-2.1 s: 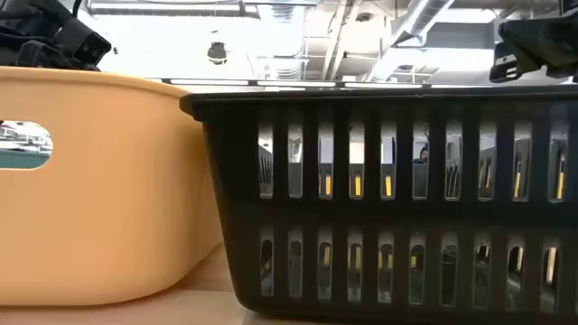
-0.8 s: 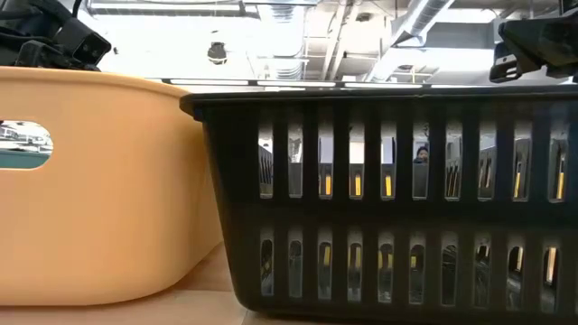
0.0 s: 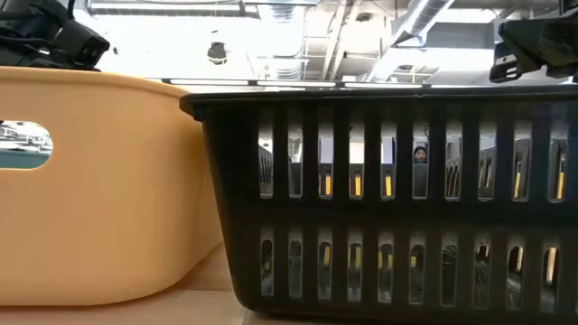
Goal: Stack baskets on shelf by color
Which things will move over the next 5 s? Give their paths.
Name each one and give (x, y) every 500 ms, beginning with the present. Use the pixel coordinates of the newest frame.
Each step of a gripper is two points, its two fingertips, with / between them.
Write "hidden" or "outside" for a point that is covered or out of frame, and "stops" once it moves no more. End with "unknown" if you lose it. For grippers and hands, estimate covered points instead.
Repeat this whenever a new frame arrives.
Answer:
robot's left gripper: (149, 115)/(149, 115) (167, 81)/(167, 81) (162, 87)/(162, 87) (161, 99)/(161, 99) (165, 97)/(165, 96) (164, 15)/outside outside outside (132, 81)/(138, 78) (122, 139)/(128, 143) (120, 153)/(125, 156)
robot's right gripper: (505, 27)/(498, 30) outside outside outside outside outside outside outside outside outside outside

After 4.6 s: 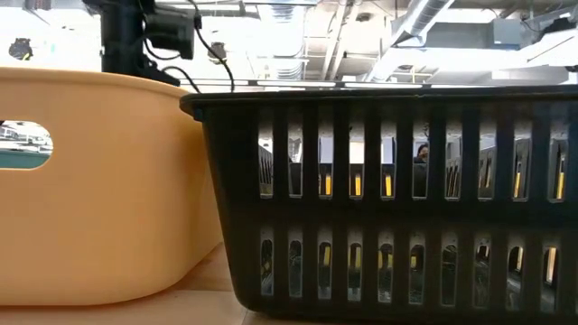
black slotted basket: hidden hidden hidden hidden hidden hidden (276, 69) (275, 88) (272, 120) (269, 152) (266, 166)
robot's left gripper: (122, 147)/(127, 150) (116, 157)/(121, 159) (118, 178)/(123, 179) (117, 178)/(117, 178) (140, 109)/(140, 109) outside (249, 26)/(249, 26) (273, 104)/(273, 104) (260, 137)/(260, 137) (260, 140)/(260, 140) (254, 153)/(254, 153)

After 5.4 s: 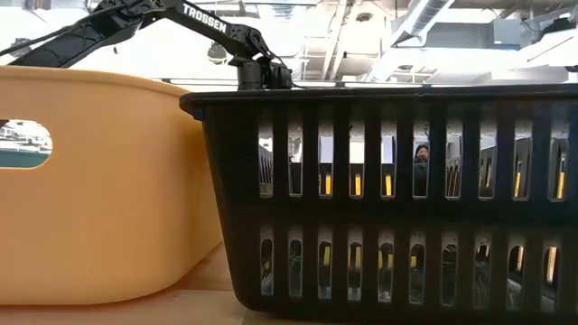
yellow basket: (536, 197) (536, 197) (536, 197) (536, 197) (536, 197) (536, 197) (536, 197) (536, 197) (536, 197) (524, 180) (459, 99)
robot's left gripper: (254, 153)/(254, 153) (255, 154)/(255, 153) (267, 130)/(268, 126) (266, 53)/(268, 47) (256, 20)/(257, 13) (244, 24)/(245, 17) stops
robot's right gripper: outside outside outside outside (529, 45)/(527, 58) (513, 108)/(509, 110) (511, 152)/(507, 153) (506, 174)/(501, 176) (495, 177)/(491, 180) (504, 197)/(501, 197) (489, 154)/(489, 154)

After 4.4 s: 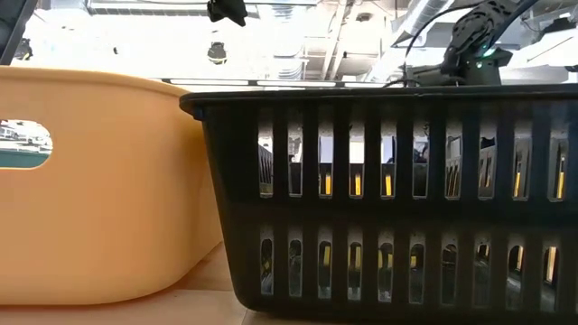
yellow basket: (536, 197) (472, 115) (407, 33) (395, 79) (383, 125) (380, 156) (391, 166) stops
robot's left gripper: (244, 25)/(244, 17) (243, 25)/(244, 17) (243, 25)/(244, 17) (243, 25)/(244, 17) (243, 25)/(243, 17) (244, 21)/(245, 12) (244, 21)/(245, 13) (244, 23)/(244, 14) (243, 23)/(244, 15) (245, 18)/(247, 10) (252, 93)/(254, 85)
robot's right gripper: (502, 195)/(498, 196) (500, 177)/(500, 177) (409, 40)/(409, 41) (361, 80)/(361, 80) (369, 141)/(369, 141) (372, 148)/(372, 148) (378, 163)/(378, 163) (373, 166)/(373, 166) (374, 163)/(372, 164) (347, 63)/(345, 64) outside

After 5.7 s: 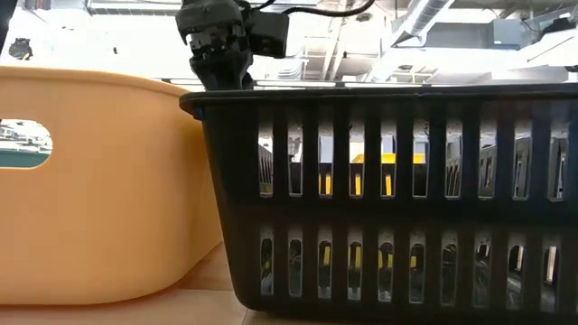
blue-gray basket: hidden hidden hidden (253, 152) (275, 95) (294, 109) (311, 143) (310, 151) (310, 155) (312, 157) (312, 161)
robot's left gripper: (239, 139)/(236, 135) (231, 149)/(227, 145) (213, 201)/(208, 202) (229, 186)/(229, 186) (280, 55)/(280, 55) (305, 100)/(305, 100) (321, 124)/(321, 124) (314, 136)/(314, 136) (311, 162)/(311, 162) stops

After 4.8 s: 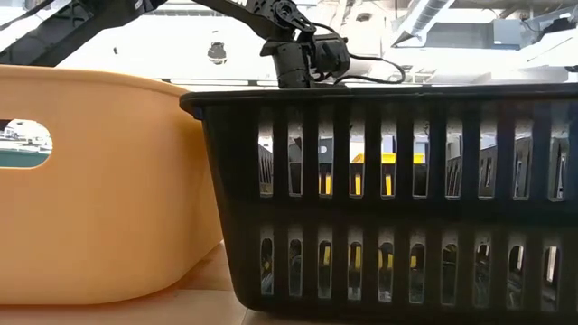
black slotted basket: (402, 204) (402, 204) (402, 204) (402, 204) (402, 204) (402, 204) (402, 204) (402, 204) (403, 203) (414, 202) (457, 205)
robot's left gripper: (312, 162)/(312, 162) (312, 162)/(312, 162) (306, 99)/(308, 95) outside outside outside outside outside outside stops
robot's right gripper: outside outside outside outside outside outside (394, 53)/(380, 68) (320, 105)/(316, 115) (372, 152)/(359, 156) (331, 158)/(326, 162) (328, 159)/(325, 161)

